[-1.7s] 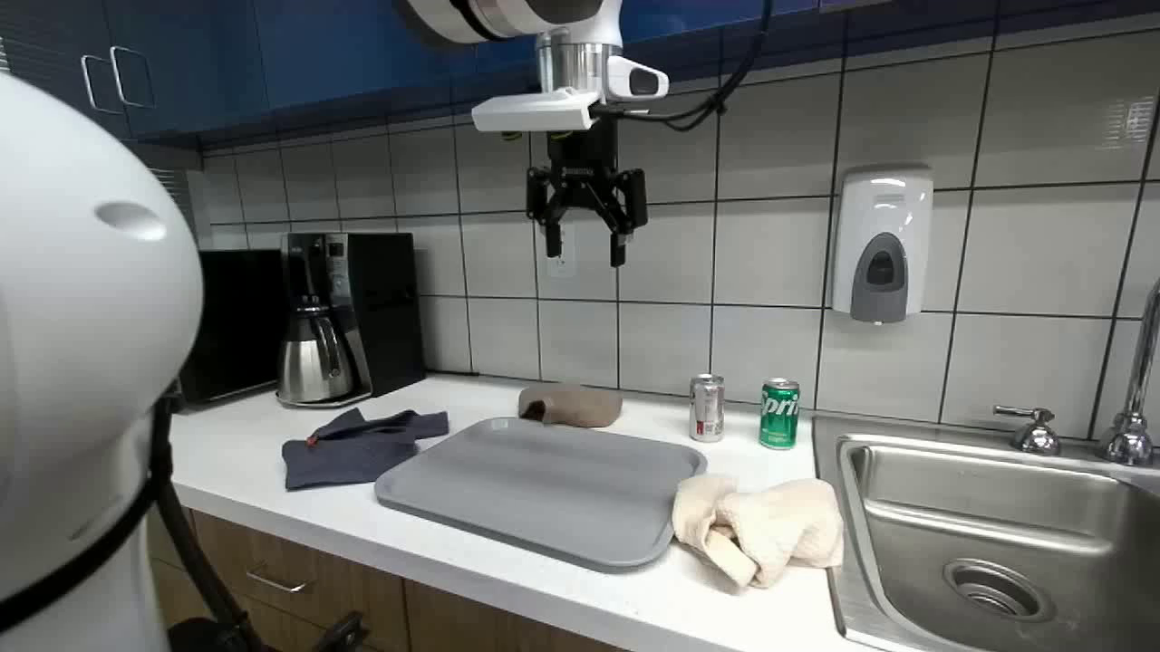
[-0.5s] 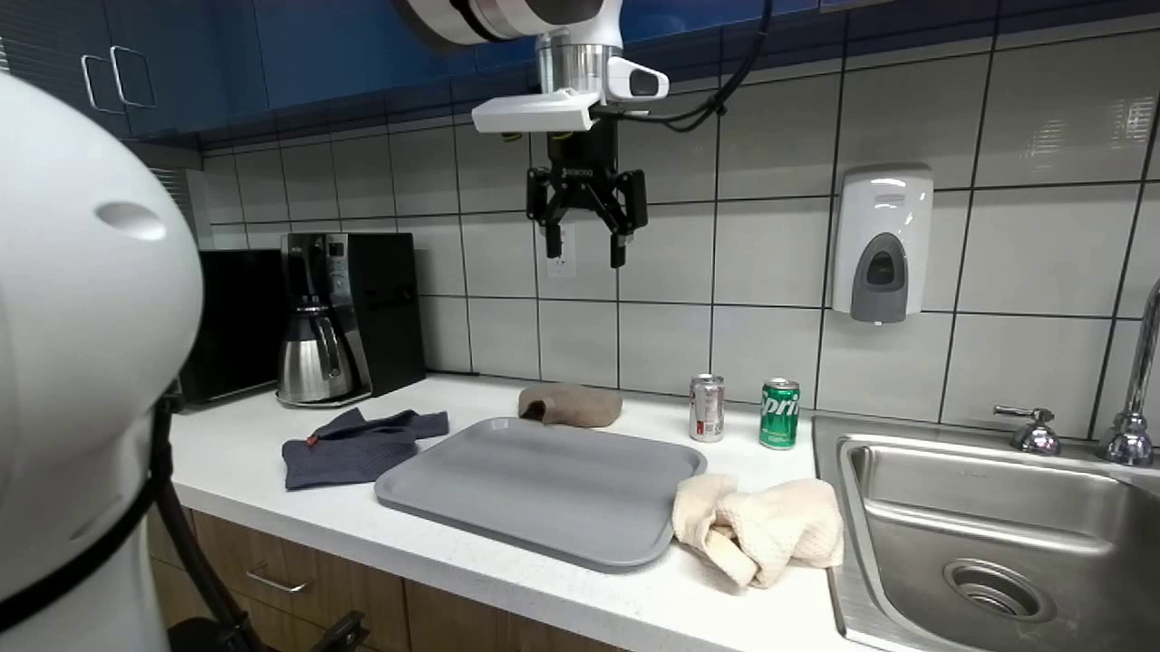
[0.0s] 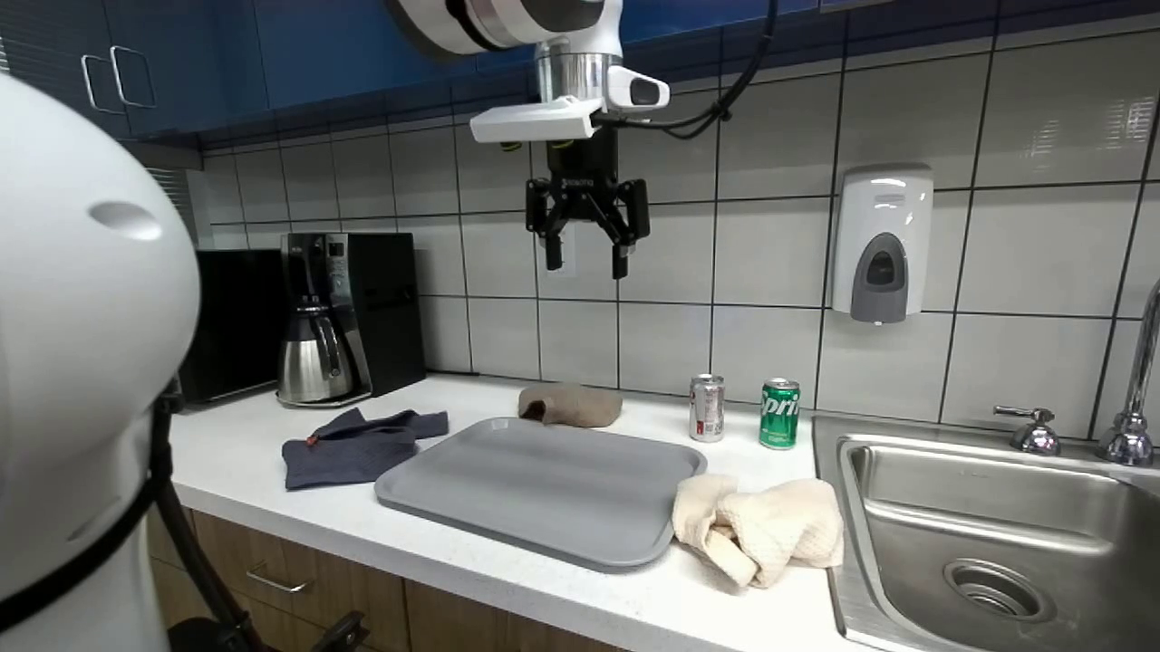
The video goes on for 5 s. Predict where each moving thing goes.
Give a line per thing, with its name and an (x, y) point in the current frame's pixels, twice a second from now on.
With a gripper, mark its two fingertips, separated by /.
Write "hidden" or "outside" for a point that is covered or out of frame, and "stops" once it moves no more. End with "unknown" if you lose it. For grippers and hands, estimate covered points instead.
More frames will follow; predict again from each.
gripper: (621, 277)/(558, 271) (645, 297)/(575, 293) (680, 324)/(605, 317) (722, 360)/(642, 348) (744, 408)/(664, 393) (759, 453)/(677, 434) (790, 476)/(705, 456) (802, 509)/(717, 488) (808, 531)/(722, 510) (808, 536)/(724, 516) (807, 545)/(722, 524)

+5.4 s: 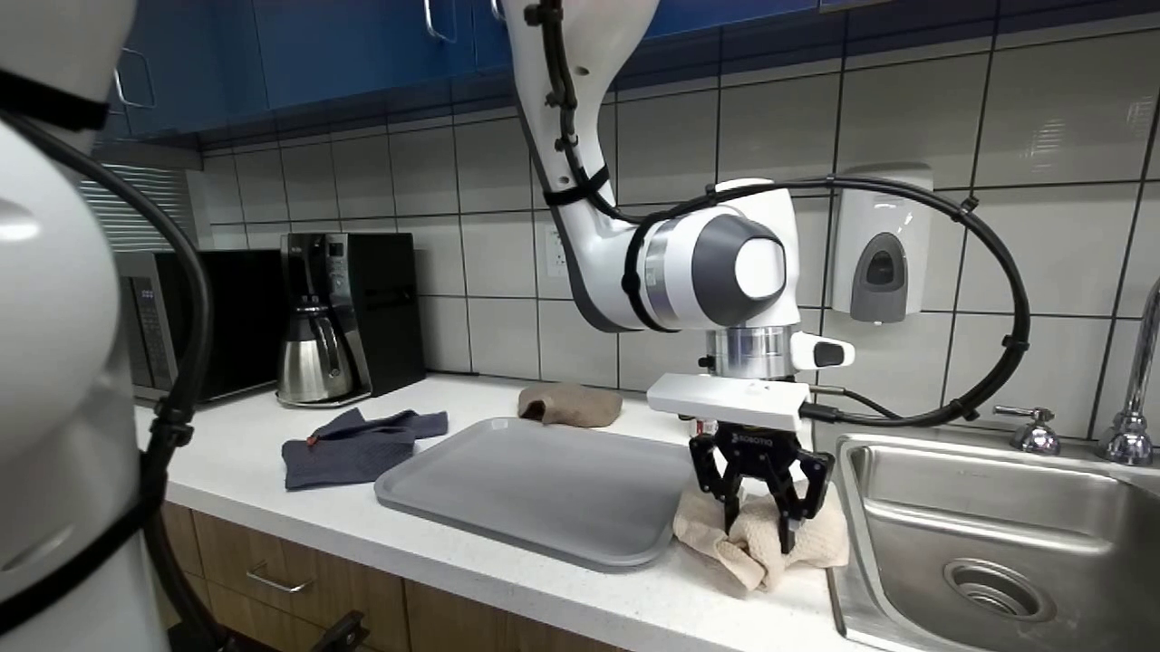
cream towel: (759, 531) (758, 528) (758, 502) (748, 437) (728, 368) (680, 372) (642, 394) (630, 428) (619, 461) (619, 478) (631, 494)
gripper: (788, 551)/(735, 537) (761, 546)/(755, 544) (763, 511)/(758, 509) (754, 402)/(749, 401) (722, 337)/(717, 337) (672, 341)/(667, 341) (633, 370)/(628, 369) (616, 405)/(611, 404) (613, 430)/(608, 429) (613, 451)/(608, 450) (633, 460)/(605, 454)

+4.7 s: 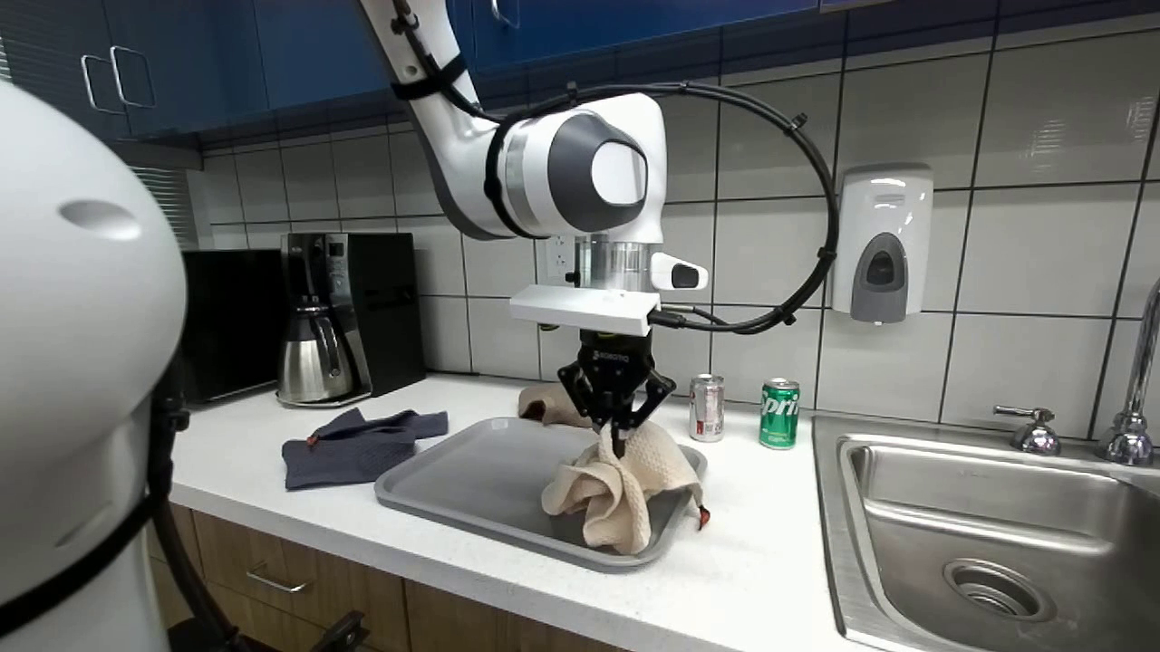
cream towel: (622, 485) (639, 501) stops
gripper: (616, 459)/(610, 457) (646, 455)/(599, 445) (661, 438)/(591, 426) (664, 402)/(595, 392) (648, 361)/(580, 354) (618, 347)/(552, 341) (604, 341)/(542, 335) (611, 341)/(550, 336) (610, 342)/(550, 337) (610, 344)/(549, 338) (608, 359)/(548, 354)

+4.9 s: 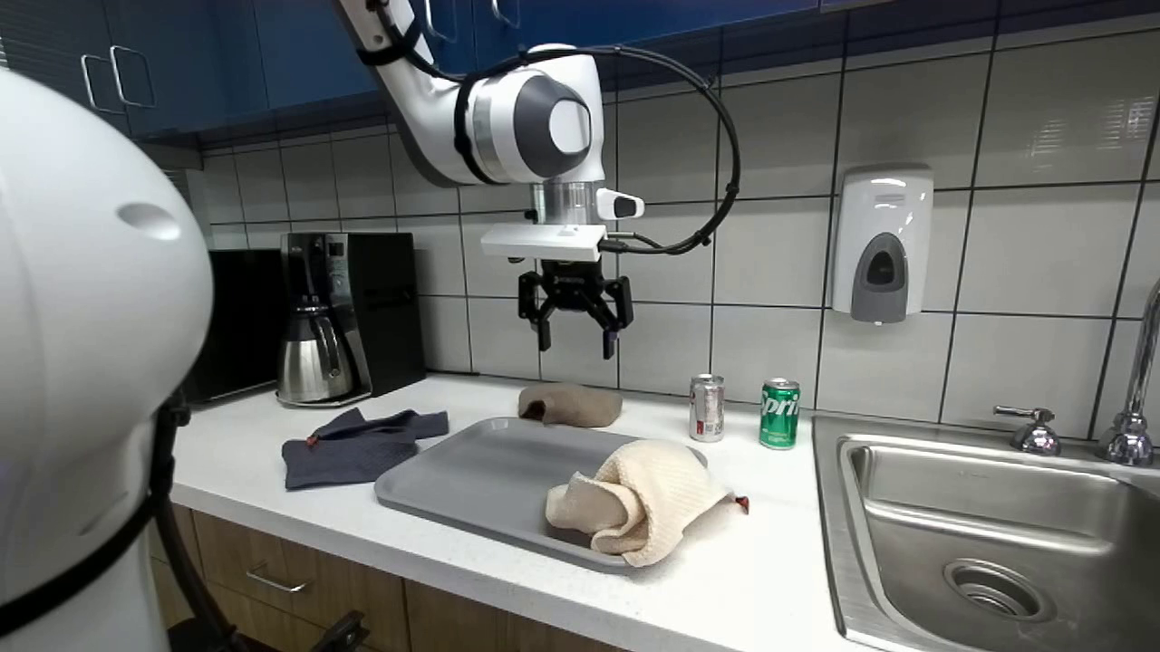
gripper: (608, 356)/(548, 351) (608, 379)/(550, 374) (613, 379)/(559, 375) (606, 377)/(556, 374) (596, 378)/(548, 376) (589, 387)/(542, 386) (586, 397)/(541, 396) (586, 405)/(541, 403) (585, 411)/(540, 410) (581, 416)/(544, 414) (568, 418)/(558, 417)

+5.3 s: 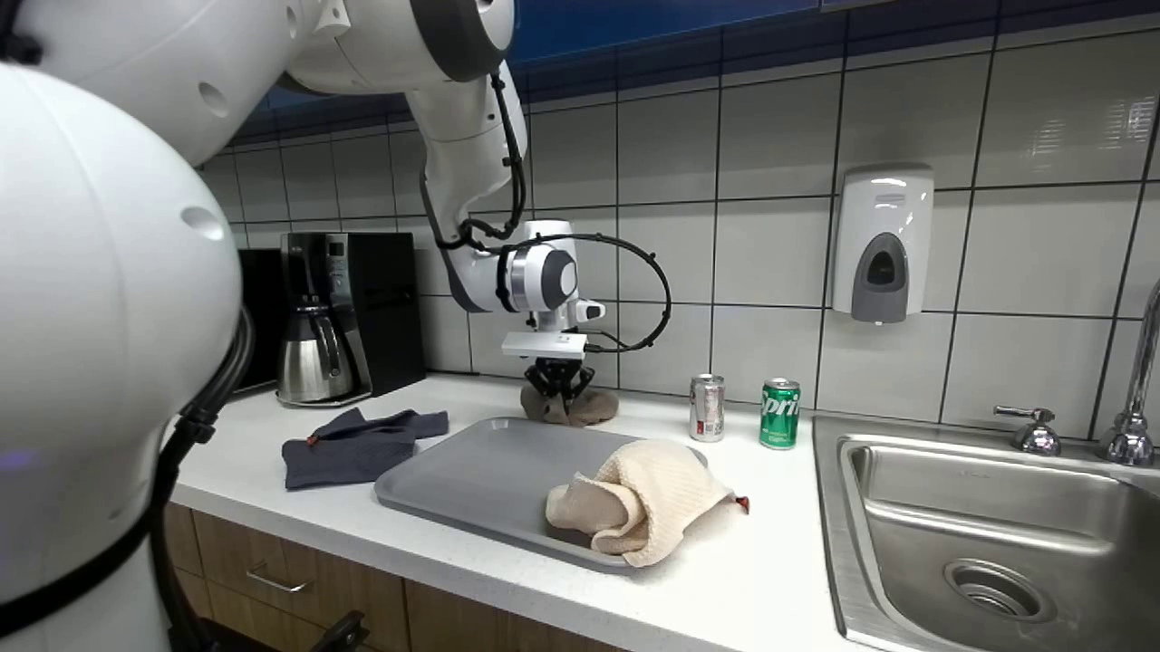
brown towel: (569, 406) (569, 394) (567, 381) (564, 368) (556, 368) (552, 368) (552, 376) (558, 399) (574, 435) (580, 450) (580, 451)
gripper: (565, 416)/(562, 415) (567, 394)/(565, 394) (567, 373)/(564, 372) (559, 367)/(556, 367) (551, 364)/(548, 364) (546, 366)/(543, 366) (543, 369)/(540, 369) (552, 397)/(548, 397) (569, 433)/(565, 433) (586, 455)/(562, 454) (605, 433)/(550, 433)

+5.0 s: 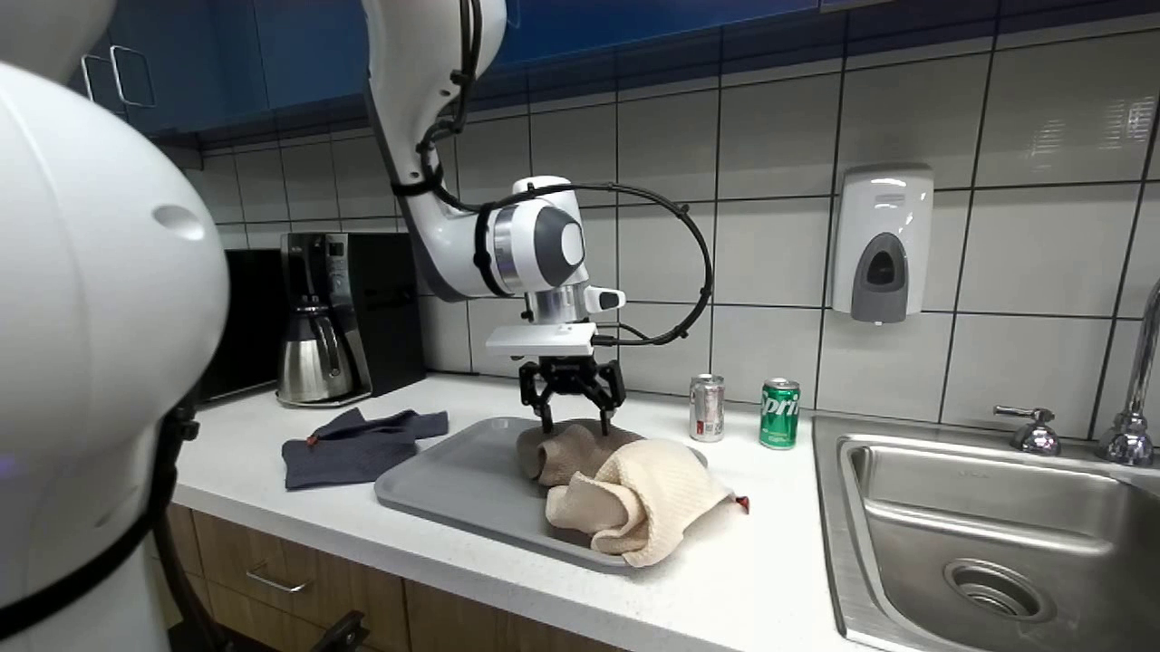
gripper: (605, 433)/(550, 433) (605, 402)/(550, 402) (588, 386)/(534, 387) (586, 385)/(532, 386) (586, 385)/(532, 386) (581, 386)/(527, 387) (558, 383)/(504, 386) (534, 379)/(480, 385) (507, 375)/(452, 382) (473, 375)/(418, 383) (448, 381)/(393, 392)

